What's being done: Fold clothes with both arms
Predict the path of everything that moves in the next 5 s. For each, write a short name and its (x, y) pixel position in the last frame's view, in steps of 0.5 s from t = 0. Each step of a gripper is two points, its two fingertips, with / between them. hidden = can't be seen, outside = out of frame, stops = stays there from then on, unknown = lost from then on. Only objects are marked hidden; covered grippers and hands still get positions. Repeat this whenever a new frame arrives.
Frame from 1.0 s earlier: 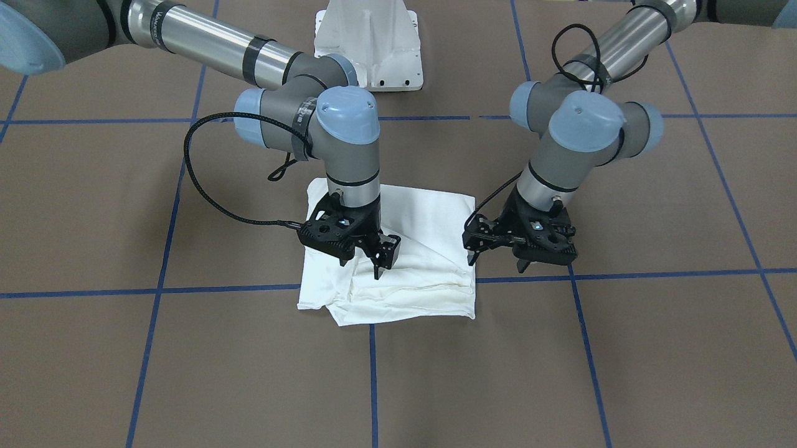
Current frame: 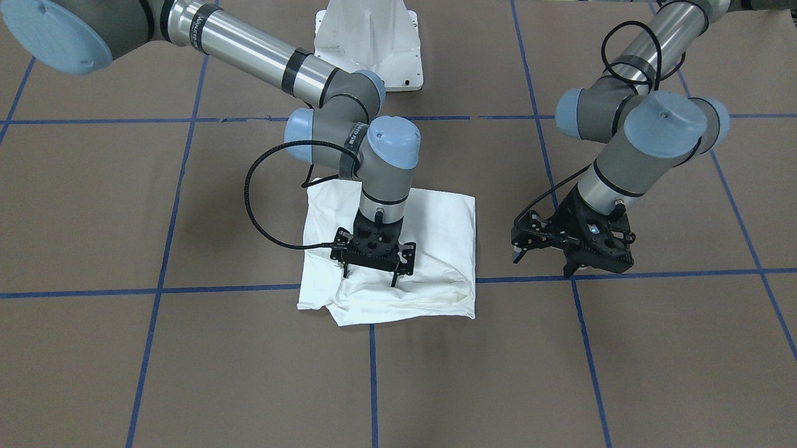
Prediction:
robot's left gripper: (563, 274)/(516, 260) (561, 270)/(514, 256) (548, 264)/(502, 254) (495, 260)/(451, 258) (473, 269)/(430, 271) (487, 296)/(444, 303) (503, 319)/(459, 333) (516, 303)/(466, 309) (609, 272)/(550, 265) (739, 253)/(674, 236) outside/(785, 188)
robot's right gripper: (391, 283)/(348, 274) (350, 335)/(302, 324) (337, 348)/(285, 339) (309, 337)/(255, 334) (300, 332)/(246, 331) (301, 331)/(247, 330) (294, 326)/(240, 325) (269, 298)/(214, 298) (151, 260)/(85, 270) (1, 217)/outside outside

